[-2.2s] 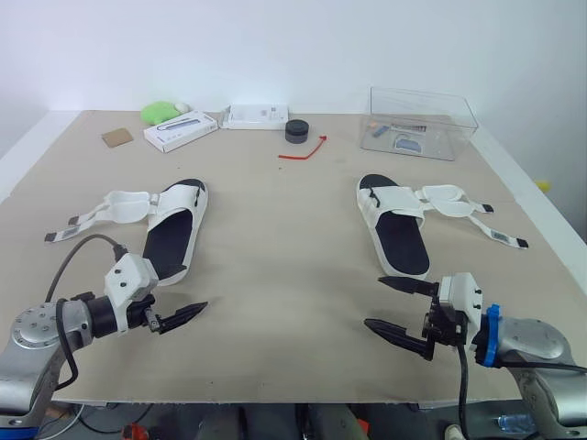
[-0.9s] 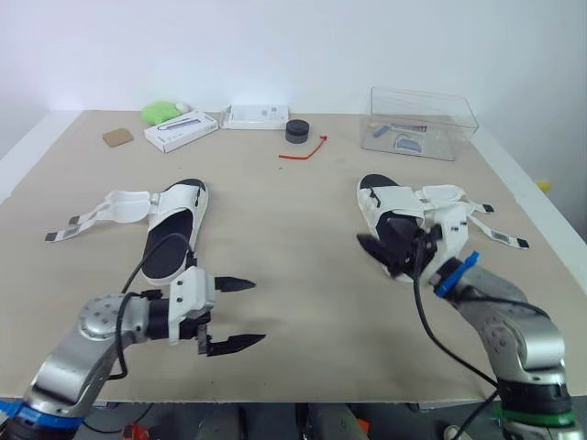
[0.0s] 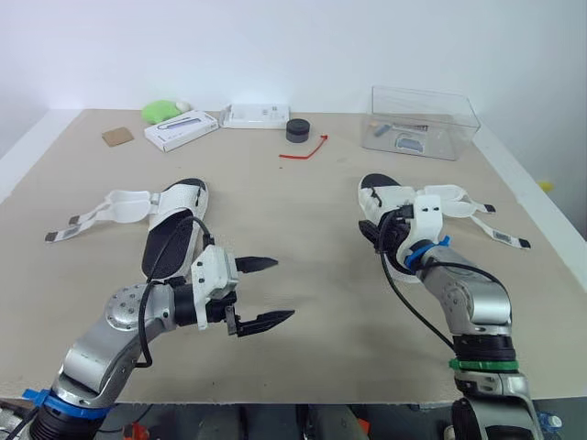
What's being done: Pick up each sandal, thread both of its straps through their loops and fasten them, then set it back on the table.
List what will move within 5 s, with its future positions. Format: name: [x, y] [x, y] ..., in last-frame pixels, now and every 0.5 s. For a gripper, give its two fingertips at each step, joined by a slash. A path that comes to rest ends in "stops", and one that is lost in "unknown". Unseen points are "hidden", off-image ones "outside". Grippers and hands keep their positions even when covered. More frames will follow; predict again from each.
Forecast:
white and black strapped sandal: [405, 220] [407, 219] [374, 238] [341, 258] [314, 274] stops
left gripper: [279, 262]/[295, 312] [268, 242]/[291, 282] [261, 246]/[281, 288] [255, 251]/[271, 293] [249, 254]/[263, 298] [251, 256]/[265, 300] [255, 250]/[269, 289] [260, 266]/[264, 282] [263, 277]/[262, 282] [265, 278]/[264, 284] [266, 280]/[265, 286]
right gripper: [389, 207]/[359, 223] [382, 203]/[371, 211] [361, 236]/[352, 244] [340, 268]/[333, 276] [322, 295]/[317, 303] [327, 281]/[325, 323] [345, 266]/[349, 311] [327, 231]/[334, 250] [306, 207]/[315, 220] [295, 197]/[306, 214] [294, 195]/[302, 207]

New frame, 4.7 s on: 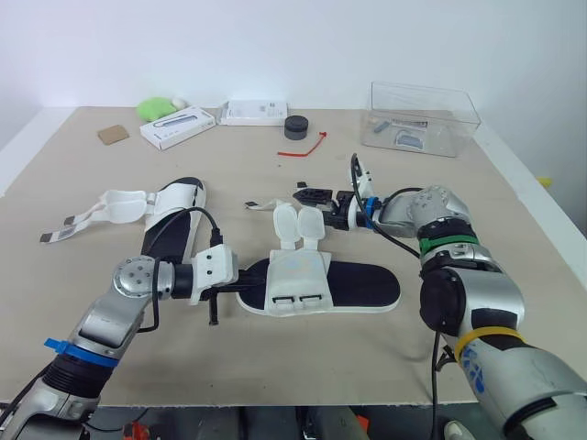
right gripper: [293, 194]/[304, 211] [295, 195]/[300, 204] [297, 219]/[301, 225] [300, 258]/[303, 265] [301, 261]/[305, 267] [302, 238]/[305, 245] [303, 231]/[305, 238] [303, 247]/[307, 261] [301, 257]/[308, 289] [285, 247]/[286, 286] [273, 265]/[263, 290]

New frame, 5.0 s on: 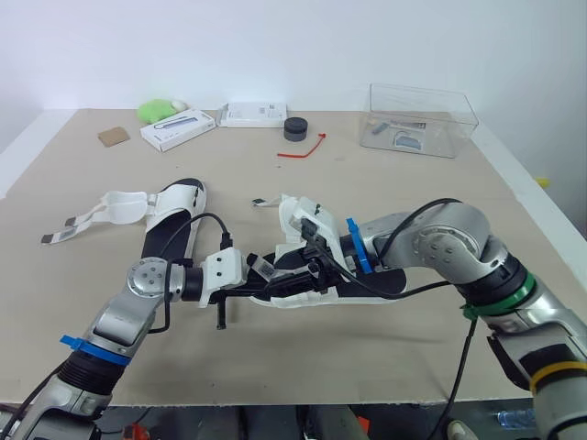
white and black strapped sandal: [319, 271] [320, 272] [321, 271] [320, 269] [321, 269] [326, 280] [328, 284] [329, 285] [326, 282] [315, 264] [315, 262]
left gripper: [271, 286]/[271, 291] [272, 286]/[271, 291] [273, 287]/[272, 291] [273, 287]/[272, 291] [273, 287]/[272, 291] [273, 288]/[272, 293] [274, 283]/[273, 288] [276, 272]/[276, 276] [276, 268]/[275, 273] [271, 269]/[270, 274] [271, 268]/[270, 272]
right gripper: [273, 265]/[263, 290] [271, 278]/[262, 290] [269, 273]/[266, 280] [279, 246]/[277, 251] [295, 229]/[291, 238] [297, 263]/[305, 287] [316, 257]/[321, 304] [329, 287]/[331, 337] [329, 311]/[327, 351] [319, 294]/[315, 332] [306, 304]/[302, 341]

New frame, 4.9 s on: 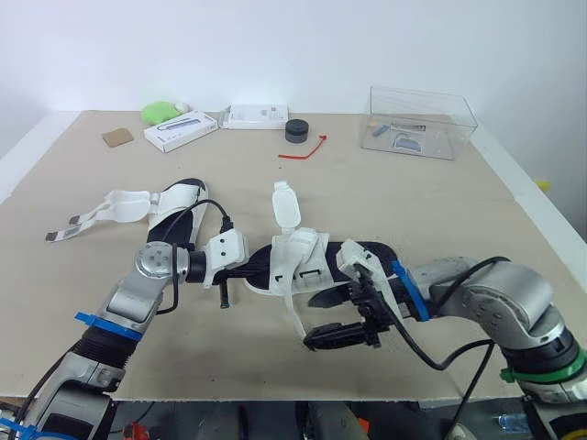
right gripper: [307, 303]/[304, 342] [301, 306]/[294, 335] [297, 302]/[289, 321] [298, 264]/[296, 277] [300, 227]/[304, 232] [303, 232]/[307, 236] [307, 236]/[310, 241] [310, 241]/[314, 246] [313, 253]/[316, 257] [309, 262]/[313, 266] [305, 255]/[309, 259]

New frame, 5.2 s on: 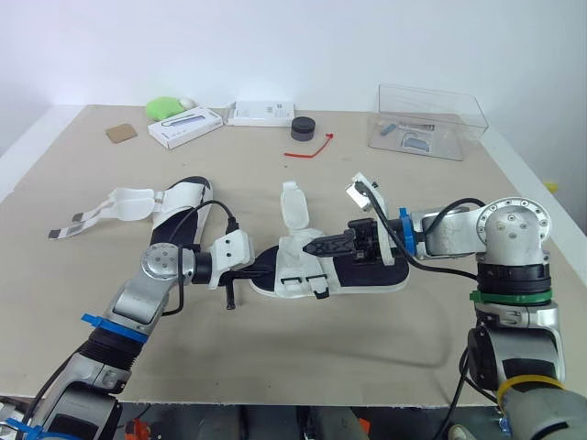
right gripper: [303, 247]/[306, 252] [307, 262]/[311, 266] [314, 272]/[317, 276] [341, 282]/[335, 308] [332, 301]/[320, 327] [314, 306]/[310, 315] [323, 328]/[320, 334] [338, 355]/[335, 360] [342, 359]/[339, 365] [331, 334]/[338, 354] [319, 309]/[336, 343]

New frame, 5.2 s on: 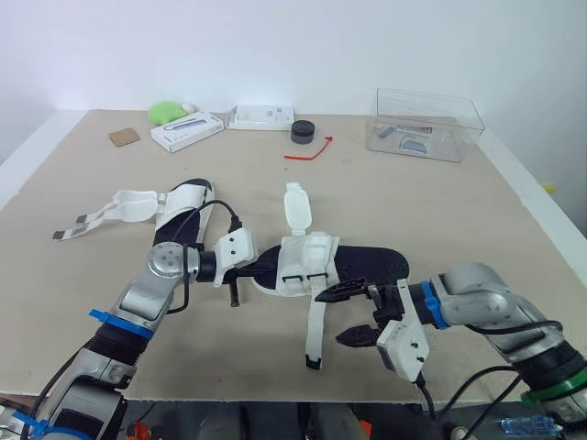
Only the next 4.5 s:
right gripper: [315, 299]/[336, 338] [307, 302]/[321, 327] [305, 310]/[312, 323] [303, 313]/[313, 331] [294, 301]/[312, 331] [293, 294]/[299, 309] [295, 265]/[294, 272] [306, 222]/[304, 227] [310, 220]/[307, 224] [312, 223]/[310, 228]

